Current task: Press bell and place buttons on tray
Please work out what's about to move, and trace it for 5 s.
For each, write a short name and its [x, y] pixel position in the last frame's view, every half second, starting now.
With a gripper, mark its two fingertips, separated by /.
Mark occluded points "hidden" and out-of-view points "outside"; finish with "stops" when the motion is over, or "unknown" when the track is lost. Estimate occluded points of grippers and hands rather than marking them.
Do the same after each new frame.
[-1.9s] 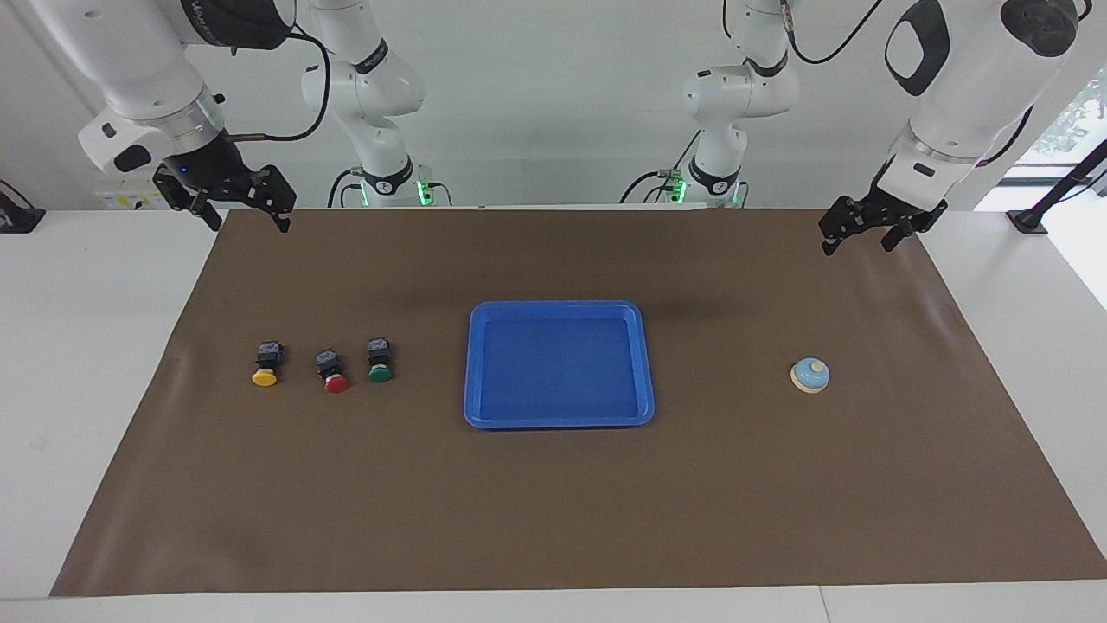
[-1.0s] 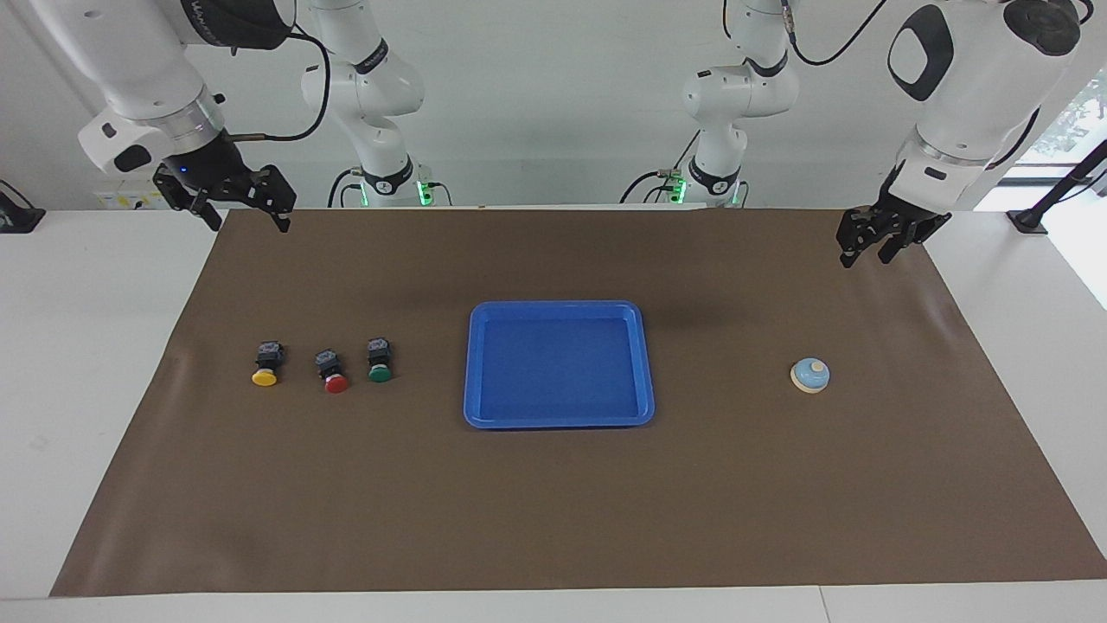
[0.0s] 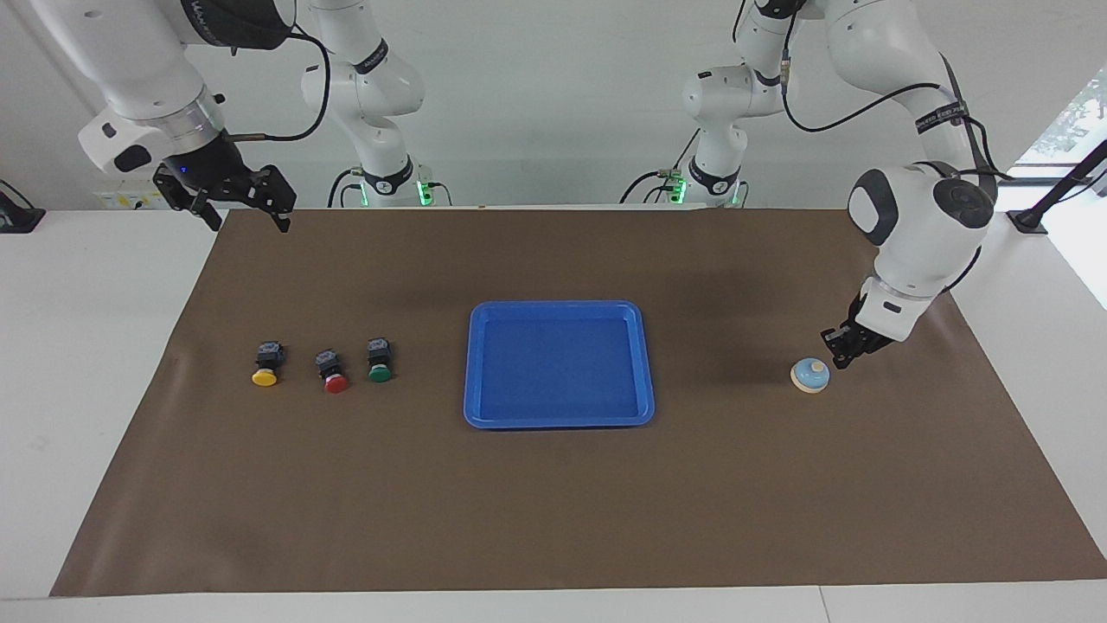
robot's left gripper: [844, 365]/[845, 364] [830, 376]/[830, 376] [827, 375]/[828, 375] [829, 343]/[848, 339] [824, 270]/[876, 263] [811, 243]/[864, 237] stops
robot's right gripper: [218, 224]/[281, 226] [218, 224]/[281, 226] [218, 224]/[281, 226] [218, 224]/[281, 226] [218, 224]/[281, 226] [204, 223]/[267, 226] [175, 258]/[235, 265] [199, 339]/[253, 344] [223, 360]/[274, 358] [230, 365]/[280, 358] [244, 369]/[282, 364]

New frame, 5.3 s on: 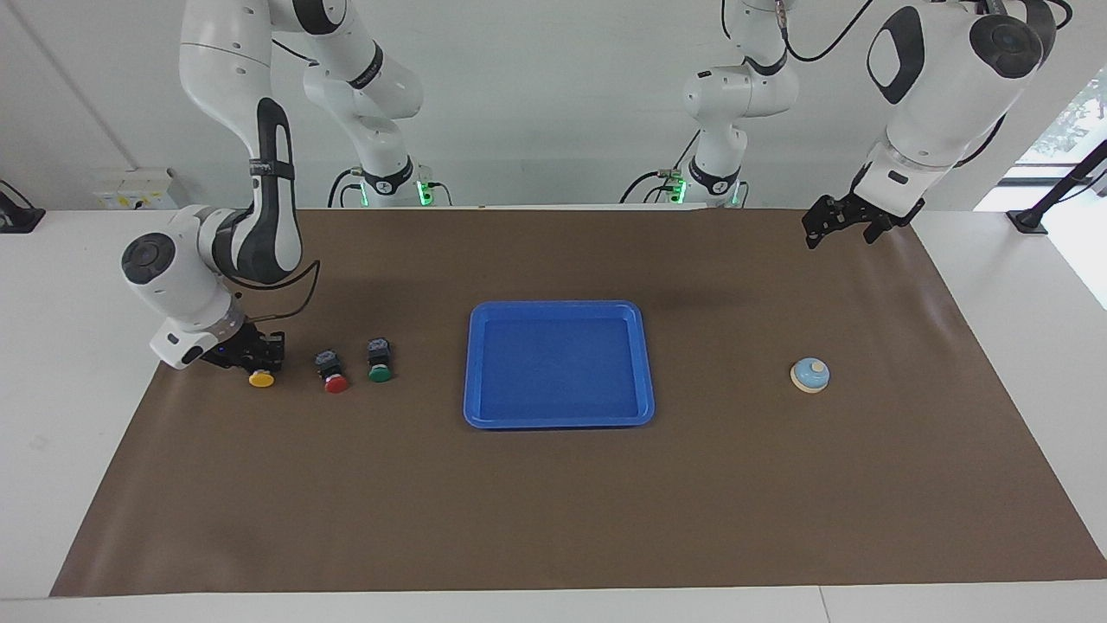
yellow push button: [263, 363] [340, 358] [450, 350] [512, 378] stops
robot's right gripper: [252, 370]/[275, 367] [268, 361]/[293, 361] [449, 351]/[473, 353] [503, 383]/[525, 385] [481, 371]/[528, 376] [330, 375]/[385, 373] [293, 384]/[344, 367] [310, 377]/[357, 358] [317, 382]/[356, 367] [321, 380]/[341, 372] [329, 363]/[352, 359]

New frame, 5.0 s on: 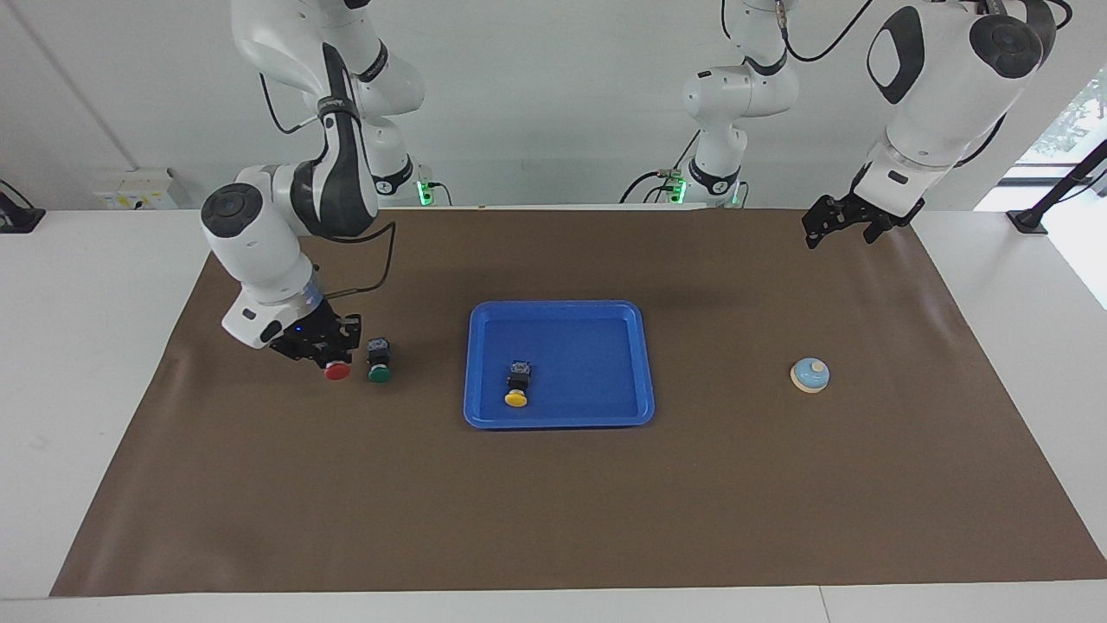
red push button: [332, 358] [436, 348] [551, 353] [572, 360] stops
robot's right gripper: [324, 364]/[347, 360] [426, 350]/[450, 350] [543, 355]/[565, 357] [562, 362]/[583, 365] [554, 365]/[574, 368] [543, 362]/[578, 366] [464, 374]/[516, 374] [342, 375]/[398, 373] [333, 388]/[387, 374] [347, 393]/[398, 379] [357, 383]/[404, 370]

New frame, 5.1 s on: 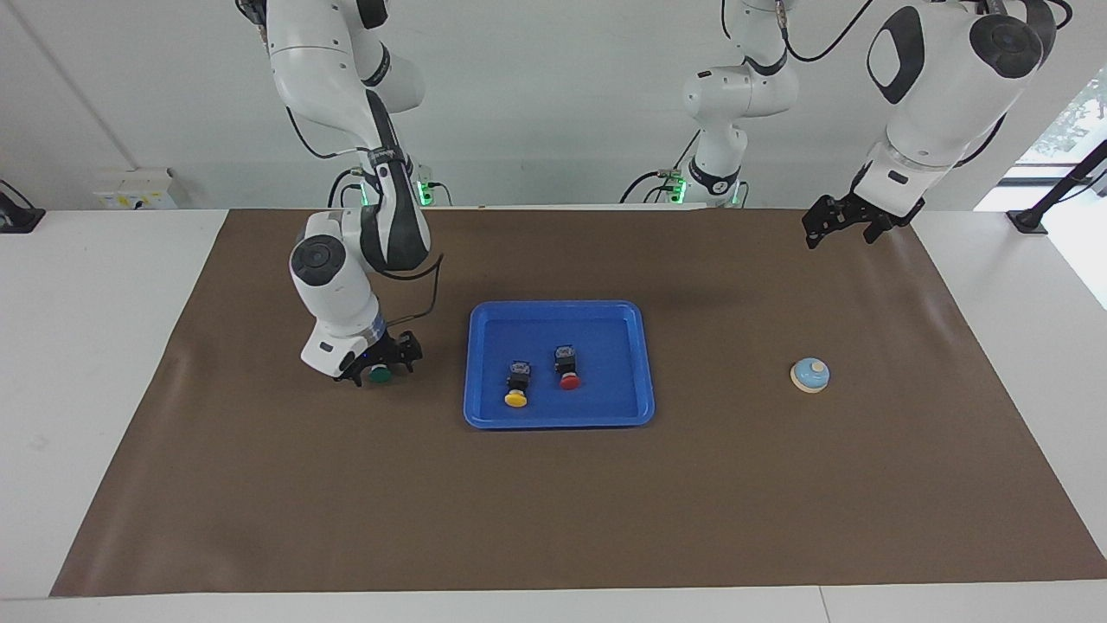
green push button: [379, 360] [382, 360] [380, 359] [436, 351] [510, 344] [538, 344] [537, 340] [539, 353] stops
robot's right gripper: [360, 383]/[407, 370] [370, 380]/[404, 374] [374, 379]/[395, 376] [415, 365]/[438, 365] [507, 365]/[529, 366] [530, 356]/[551, 359] [527, 352]/[548, 355] [526, 343]/[557, 347] [512, 337]/[560, 344] [416, 318]/[470, 326] [273, 261]/[334, 264]

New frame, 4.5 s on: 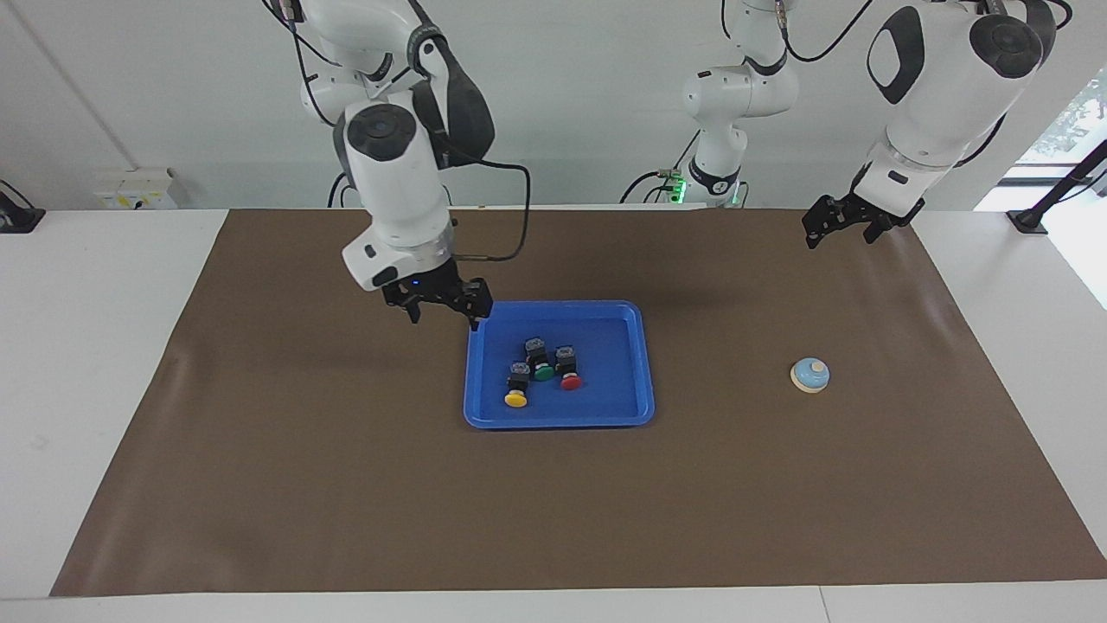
robot's left gripper: [816, 242]/[869, 236] [816, 242]/[869, 236] [816, 242]/[869, 236] [816, 242]/[869, 236] [816, 242]/[869, 236] [816, 242]/[869, 236] [816, 242]/[869, 236] [816, 242]/[869, 236] [816, 242]/[869, 236] [816, 242]/[869, 236] [832, 270]/[857, 266]
robot's right gripper: [421, 320]/[475, 327] [276, 263]/[336, 266] [219, 245]/[281, 244] [211, 245]/[273, 244] [212, 245]/[273, 244] [209, 244]/[272, 245] [230, 244]/[293, 242] stops

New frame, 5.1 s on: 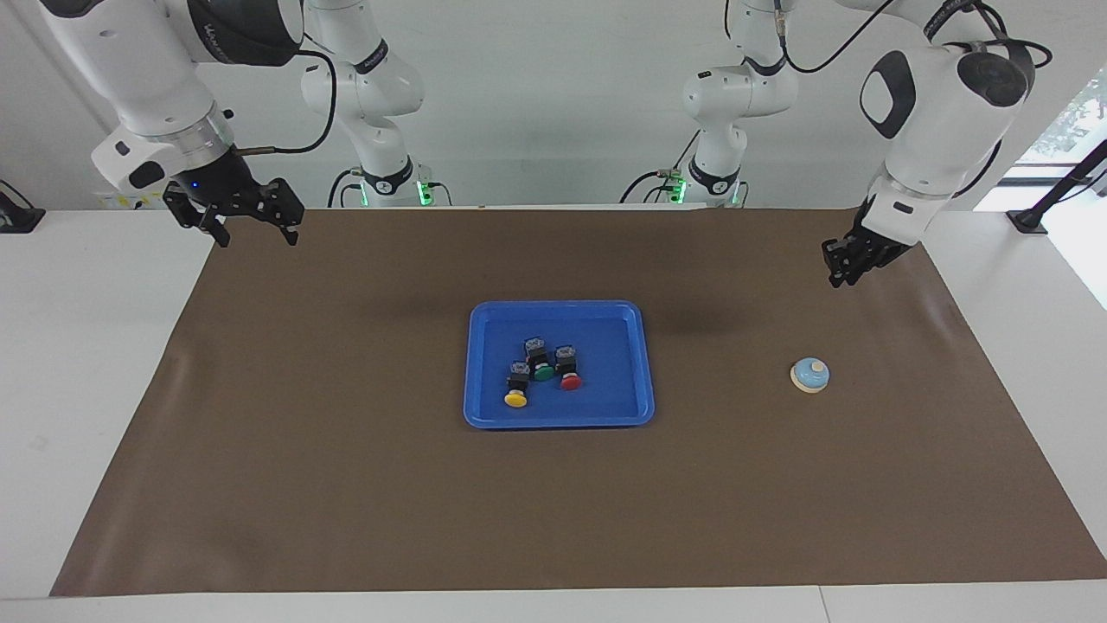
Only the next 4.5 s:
robot's left gripper: [839, 282]/[853, 280] [842, 348]/[842, 348] [831, 359]/[832, 359] [821, 364]/[821, 363] [841, 333]/[845, 332] [832, 251]/[870, 243] [804, 258]/[855, 251] [813, 258]/[863, 250] [811, 257]/[861, 249] [812, 248]/[864, 241]

